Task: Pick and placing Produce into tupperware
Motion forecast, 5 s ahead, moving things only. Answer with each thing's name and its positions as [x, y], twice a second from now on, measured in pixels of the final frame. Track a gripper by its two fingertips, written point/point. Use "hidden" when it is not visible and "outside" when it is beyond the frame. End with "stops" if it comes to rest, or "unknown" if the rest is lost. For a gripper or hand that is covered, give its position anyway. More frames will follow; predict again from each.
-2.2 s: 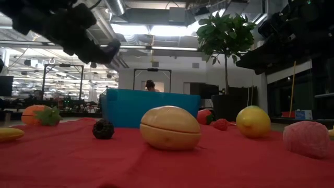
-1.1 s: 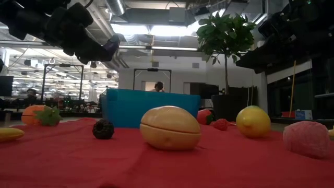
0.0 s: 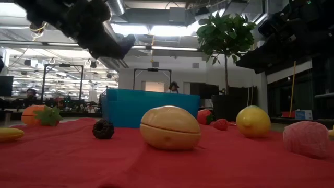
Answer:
purple toy eggplant: [124, 46] [137, 54] [134, 57] [135, 71] [138, 81] [135, 89] [134, 93] hidden hidden hidden hidden
robot's left gripper: [124, 58]/[123, 54] [134, 64]/[132, 62] [129, 64]/[125, 62] [130, 87]/[126, 86] [132, 91]/[129, 91] [128, 95]/[125, 94] [123, 108]/[120, 109] [124, 109]/[119, 110] [128, 99]/[123, 100] [138, 50]/[135, 48] [108, 47]/[103, 44]

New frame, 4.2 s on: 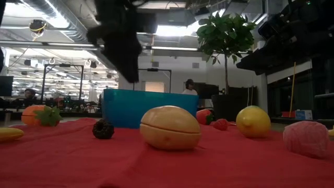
robot's left gripper: [137, 81]/[132, 82] [129, 44]/[126, 42] [101, 53]/[97, 50] [103, 55]/[97, 51] [80, 77]/[70, 75] [47, 77]/[30, 66] [49, 78]/[37, 70] [47, 89]/[34, 88] [43, 101]/[27, 104] [48, 104]/[33, 109] [40, 117]/[27, 123]

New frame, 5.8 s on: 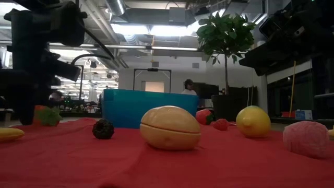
toy orange: [38, 115] [48, 111] [66, 84] [86, 51] [99, 34] [107, 43] [120, 52] [134, 61] [143, 69] [152, 78] [157, 86]
robot's left gripper: [40, 121]/[30, 127] [45, 120]/[36, 125] [68, 88]/[64, 86] [94, 63]/[88, 57] [107, 42]/[99, 32] [111, 58]/[110, 52] [124, 63]/[122, 62] [138, 69]/[133, 67] [148, 85]/[141, 83] [161, 87]/[153, 84] [160, 93]/[153, 91]

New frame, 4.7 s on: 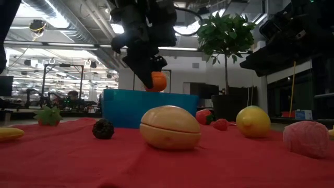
toy orange: [156, 82] [159, 89] hidden hidden hidden hidden hidden hidden hidden hidden hidden
robot's left gripper: [158, 91]/[151, 89] [159, 99]/[152, 97] [155, 113]/[147, 115] [155, 110]/[146, 113] [155, 107]/[146, 111] [162, 69]/[154, 67] [131, 41]/[123, 36] [102, 38]/[92, 28] [99, 41]/[89, 32] [96, 48]/[87, 41] [85, 50]/[72, 42]
robot's right gripper: [248, 64]/[242, 70] [249, 65]/[243, 70] [249, 67]/[243, 72] [249, 67]/[243, 72] [249, 67]/[243, 72] [248, 66]/[242, 71] [247, 64]/[241, 69] [241, 50]/[236, 56] [237, 49]/[230, 60] [230, 65]/[226, 71] [214, 84]/[216, 88]

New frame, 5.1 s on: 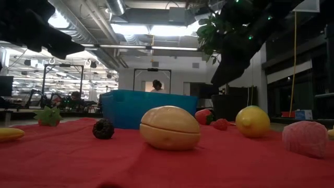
red toy strawberry: [205, 117] [205, 117] [205, 117] [205, 117] [205, 117] [205, 117] [205, 117] [201, 102] [204, 86] [215, 76] [221, 60]
robot's left gripper: [84, 49]/[71, 41] [82, 54]/[69, 46] [81, 57]/[68, 51] stops
robot's right gripper: [213, 88]/[216, 92] [203, 96]/[207, 99] [202, 112]/[206, 113] [201, 124]/[206, 124] [200, 123]/[204, 123] [200, 123]/[204, 123] [202, 124]/[205, 123] [198, 108]/[200, 108] [210, 86]/[212, 88] [225, 83]/[226, 85] [218, 58]/[217, 64]

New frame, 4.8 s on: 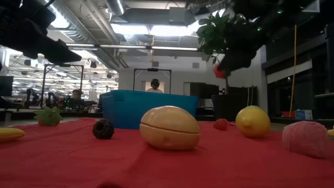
red toy strawberry: [222, 70] [220, 45] [216, 31] [212, 37] [199, 40] [186, 44] [177, 60] [173, 73] [169, 84] [167, 93] [166, 98]
robot's right gripper: [219, 73]/[221, 77] [218, 44]/[214, 51] [222, 26]/[215, 34] [213, 38]/[209, 45] [193, 47]/[190, 53] [186, 45]/[182, 51] [178, 62]/[175, 67] [171, 74]/[167, 77] [171, 92]/[167, 94] [169, 100]/[166, 100] [167, 104]/[164, 104]

